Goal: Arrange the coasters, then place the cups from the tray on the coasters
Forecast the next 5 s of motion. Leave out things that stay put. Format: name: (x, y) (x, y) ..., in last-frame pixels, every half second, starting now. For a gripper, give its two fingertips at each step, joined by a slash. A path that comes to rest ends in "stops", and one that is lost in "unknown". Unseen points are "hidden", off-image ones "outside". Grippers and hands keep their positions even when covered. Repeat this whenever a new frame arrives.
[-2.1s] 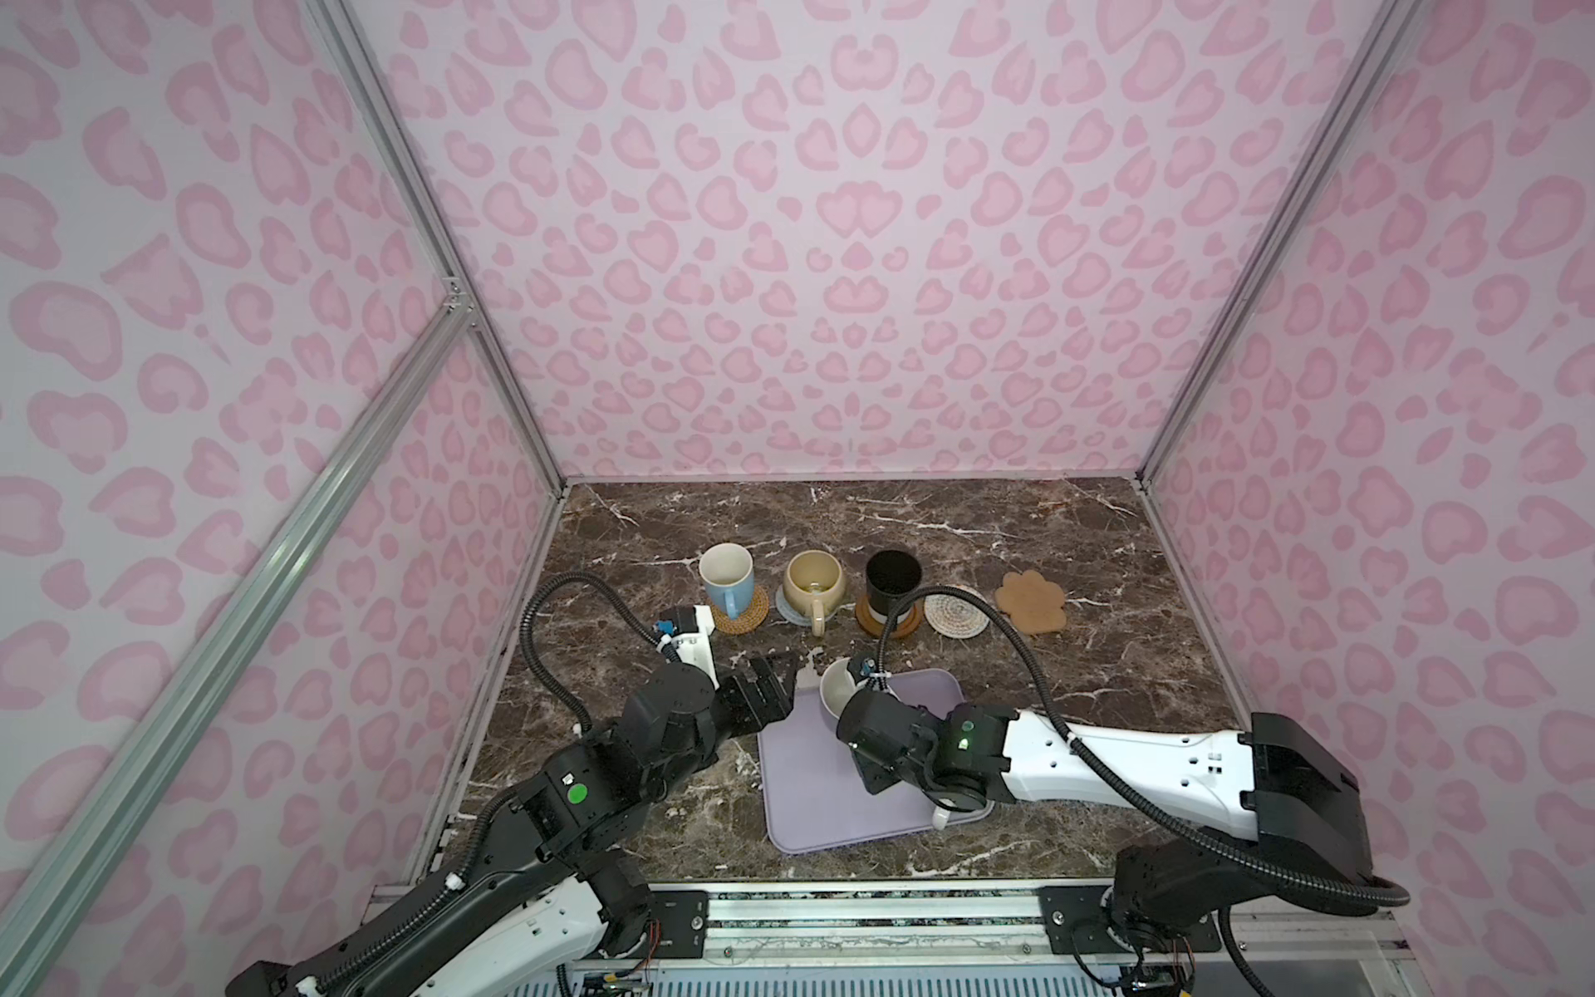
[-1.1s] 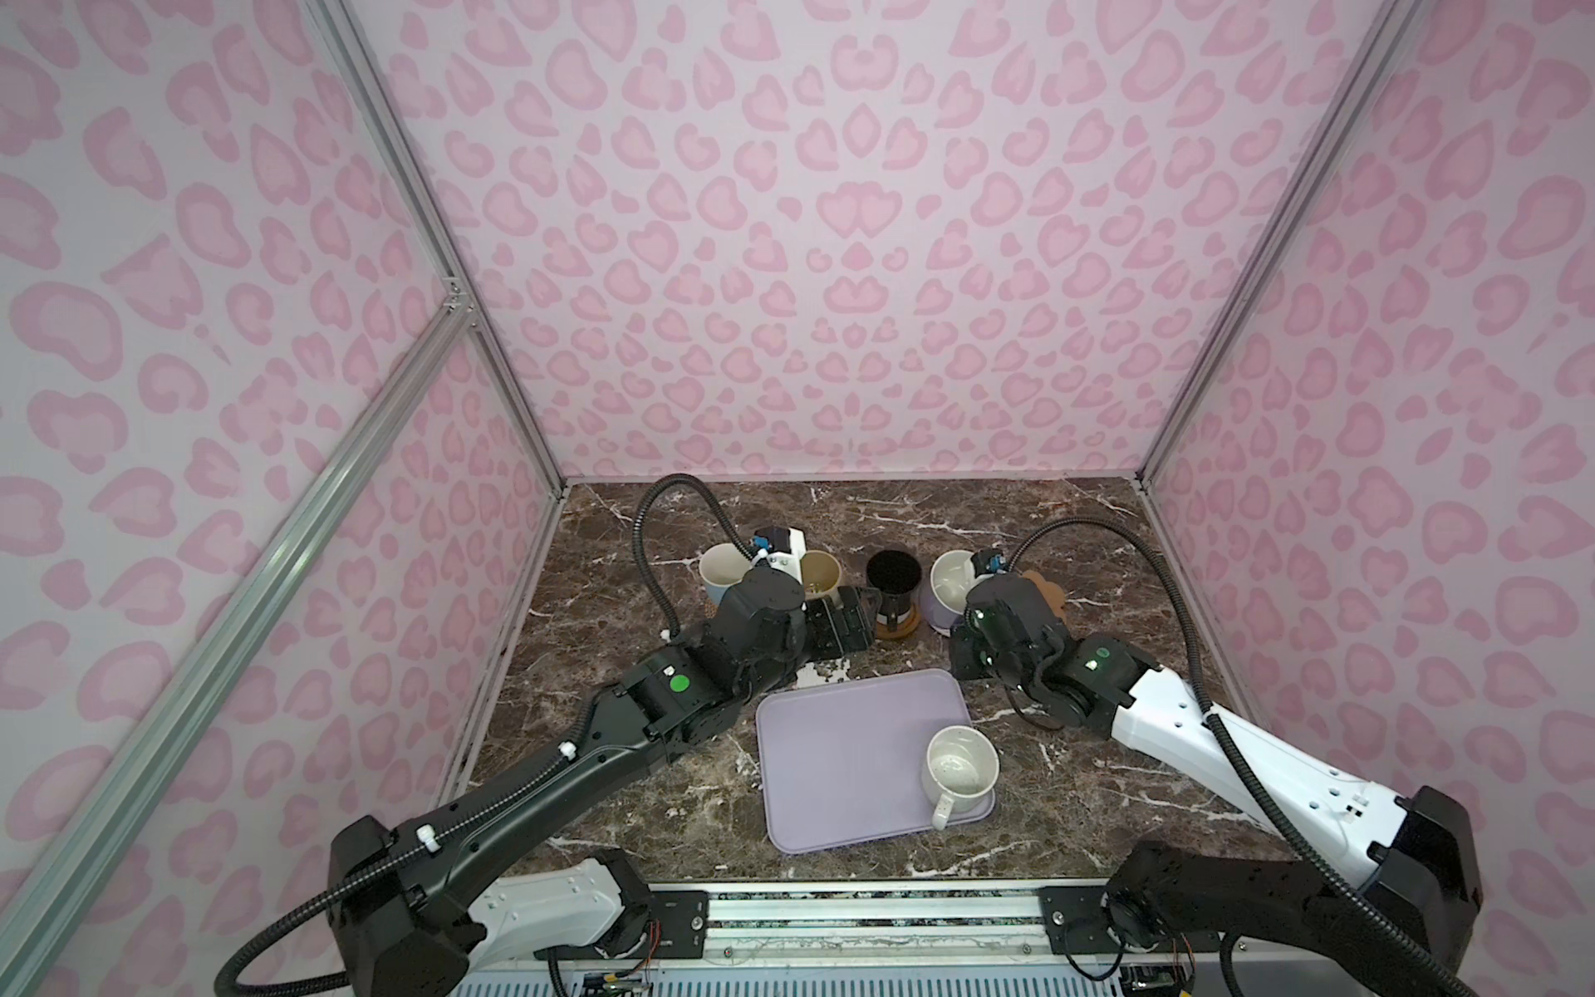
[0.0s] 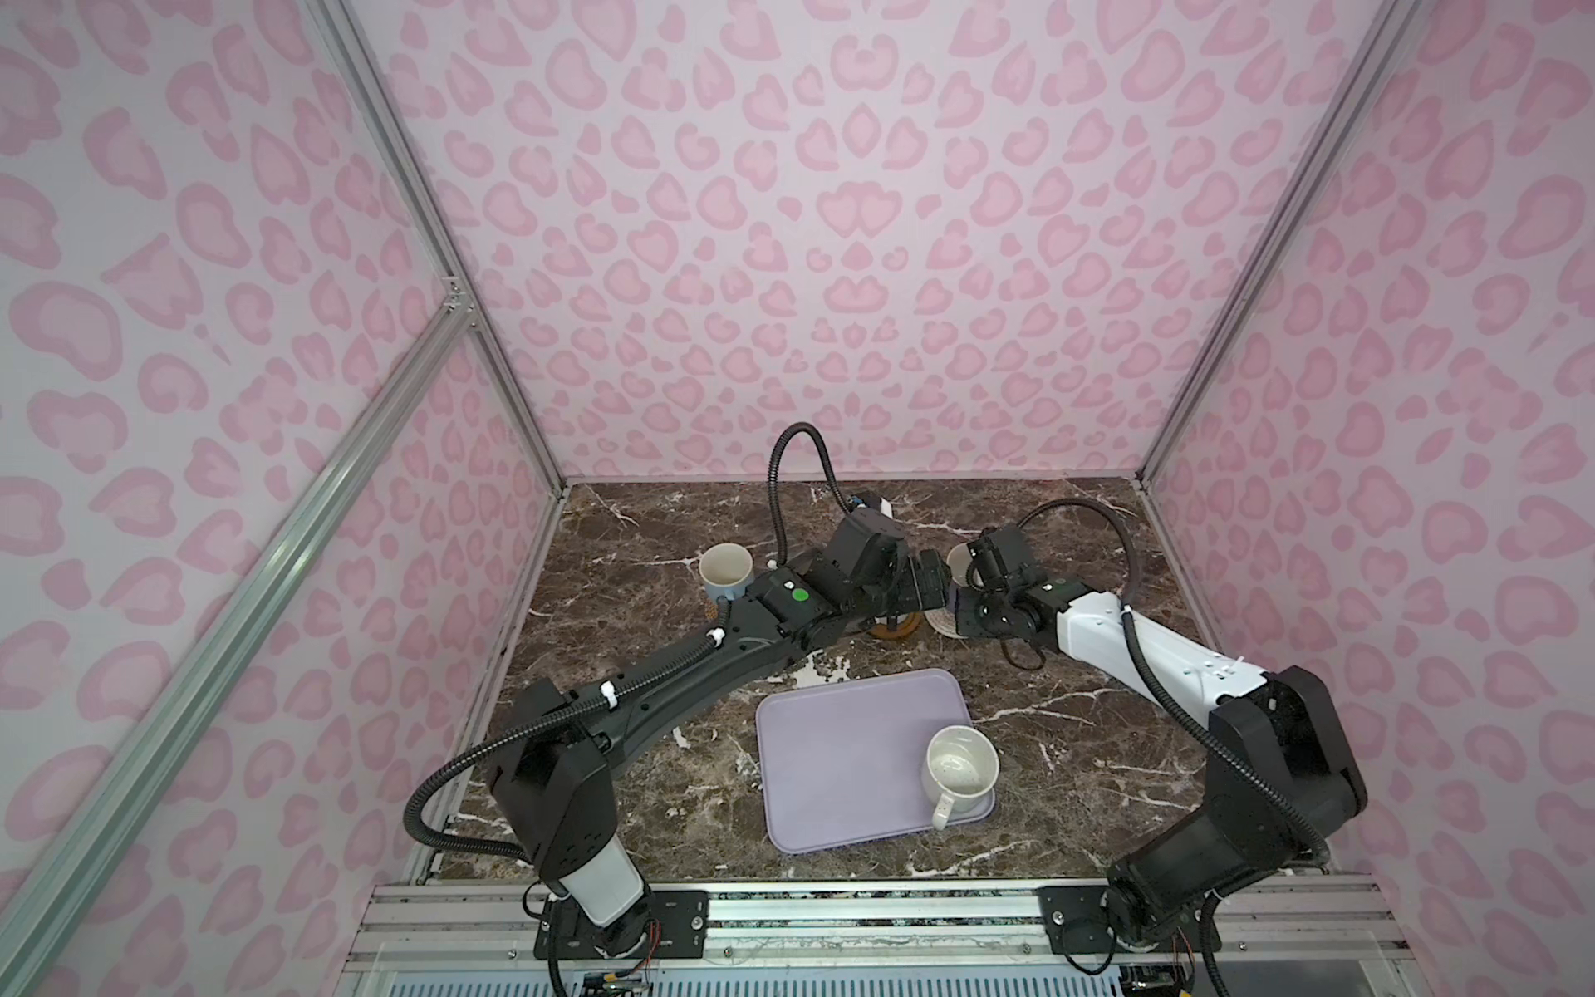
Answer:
robot's left gripper: (888, 584)/(949, 573) (885, 586)/(946, 573) (884, 592)/(944, 579) (881, 594)/(941, 581) (879, 596)/(940, 583) (873, 592)/(934, 578) (853, 603)/(916, 595) (824, 667)/(885, 664) (826, 713)/(887, 713) (810, 715)/(868, 706) (808, 718)/(866, 708)
robot's right gripper: (968, 614)/(975, 614) (963, 618)/(971, 618) (961, 620)/(968, 620) (965, 622)/(972, 622) (969, 623)/(977, 623) (957, 618)/(1001, 619) (964, 611)/(1031, 608) (960, 672)/(1029, 666) (944, 780)/(1014, 766) (933, 806)/(999, 796) (942, 809)/(979, 801)

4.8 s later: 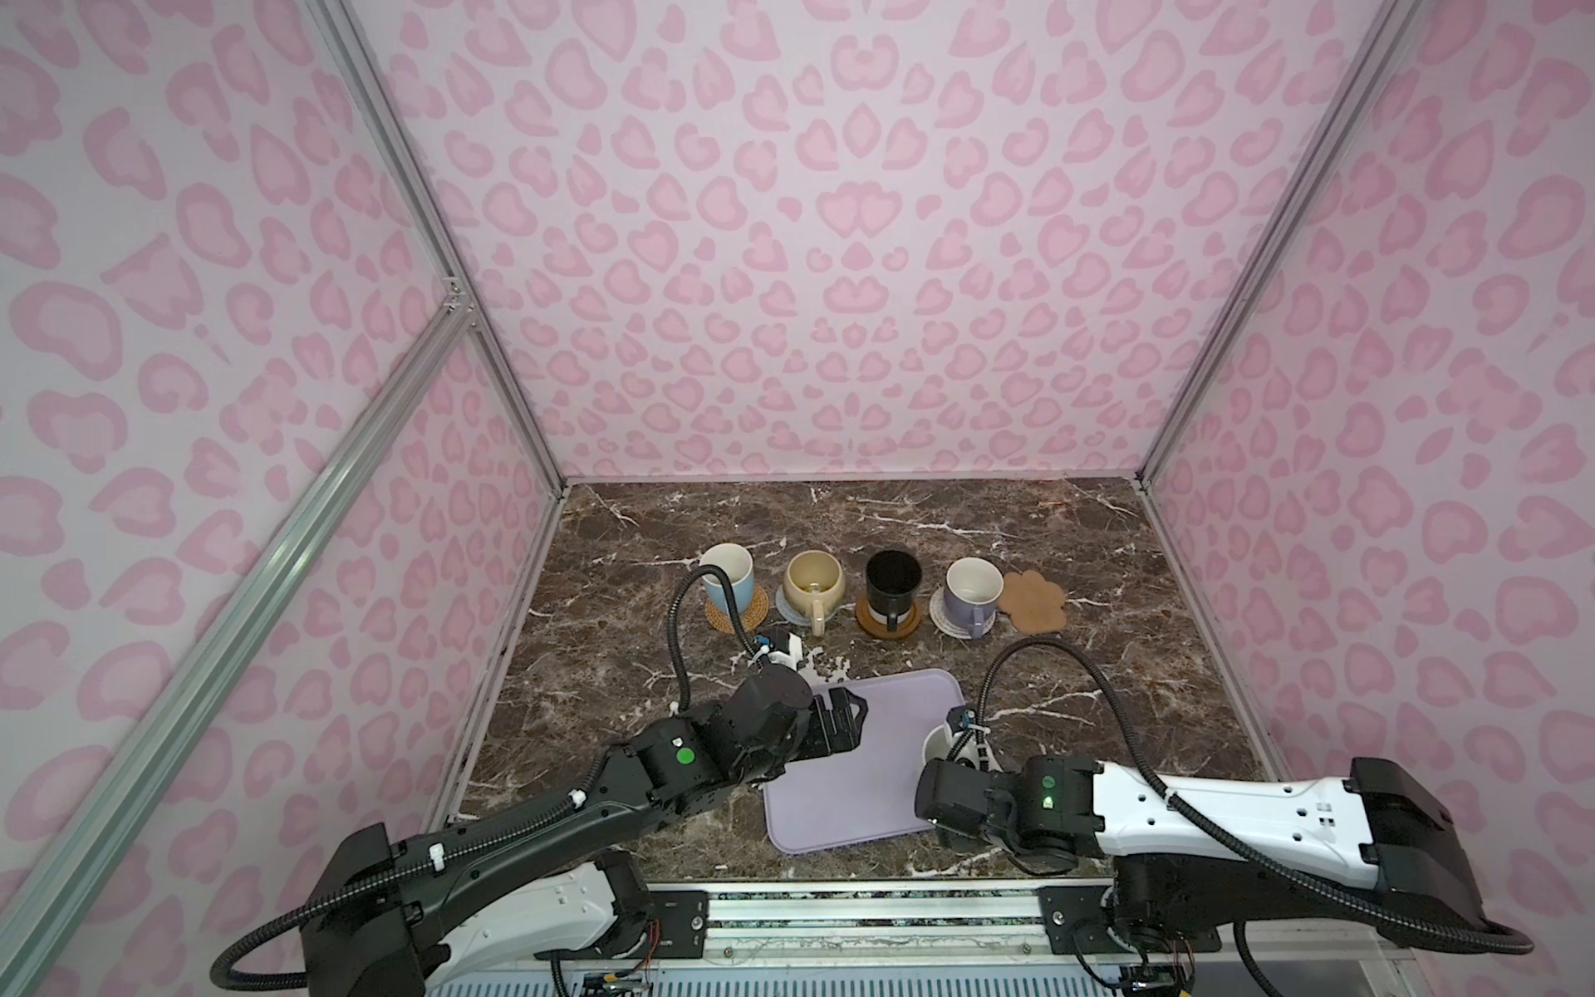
white mug: (957, 763) (950, 758) (941, 753) (957, 744) (951, 747) (955, 734) (960, 718) (966, 702) (1012, 657) (1050, 605) (1061, 574)
robot's left gripper: (808, 717)/(866, 707) (808, 719)/(866, 708) (808, 719)/(866, 708) (814, 714)/(871, 703) (820, 716)/(877, 705) (820, 716)/(877, 705) (815, 711)/(872, 699) (828, 704)/(885, 695) (869, 661)/(929, 662) (899, 617)/(960, 621) (926, 584)/(986, 587)
robot's right gripper: (937, 808)/(984, 799) (946, 807)/(969, 800) (950, 801)/(961, 798) (962, 790)/(974, 787) (957, 797)/(968, 793) (946, 798)/(971, 790) (950, 788)/(961, 784) (970, 754)/(980, 751) (1024, 698)/(1035, 698) (1056, 641)/(1068, 643) (1059, 608)/(1069, 609)

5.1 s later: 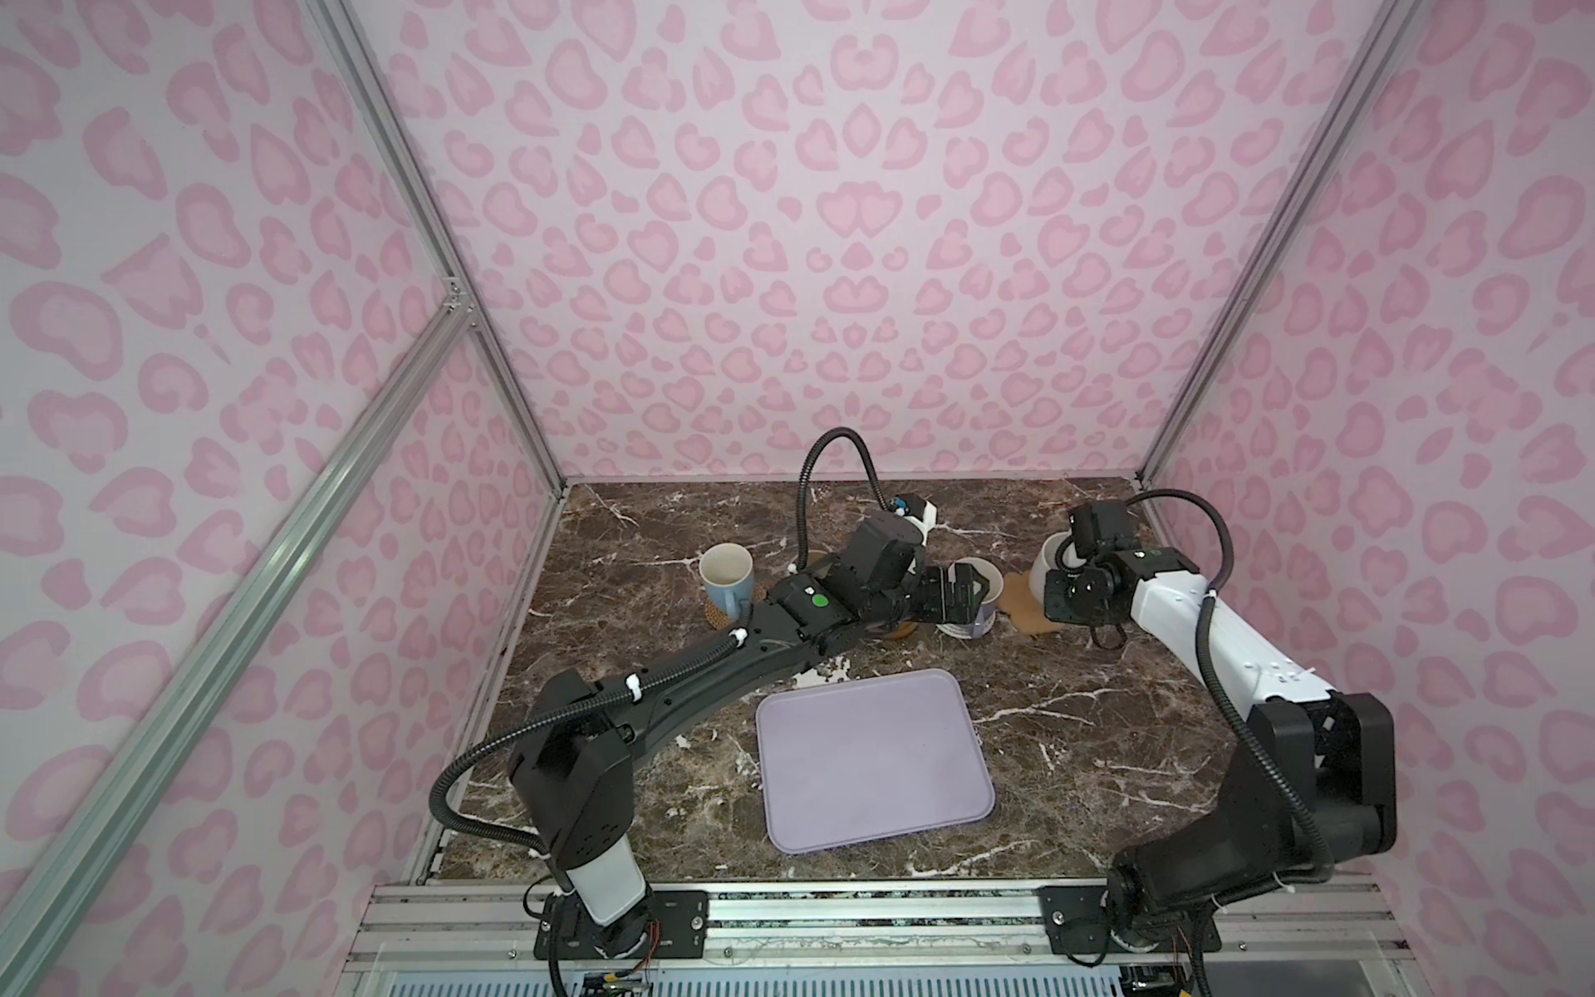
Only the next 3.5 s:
robot's left gripper: (929, 584)/(989, 587) (937, 589)/(996, 592) (941, 592)/(1000, 595) (940, 593)/(999, 596) (924, 593)/(982, 594) (771, 585)/(839, 586) (572, 635)/(641, 612) (581, 631)/(642, 613)
robot's right gripper: (1060, 606)/(1070, 607) (1051, 607)/(1061, 608) (1046, 611)/(1055, 612) (1043, 609)/(1054, 610) (1037, 599)/(1095, 607) (1066, 599)/(1132, 617) (1068, 625)/(1131, 638) (1057, 616)/(1120, 626)

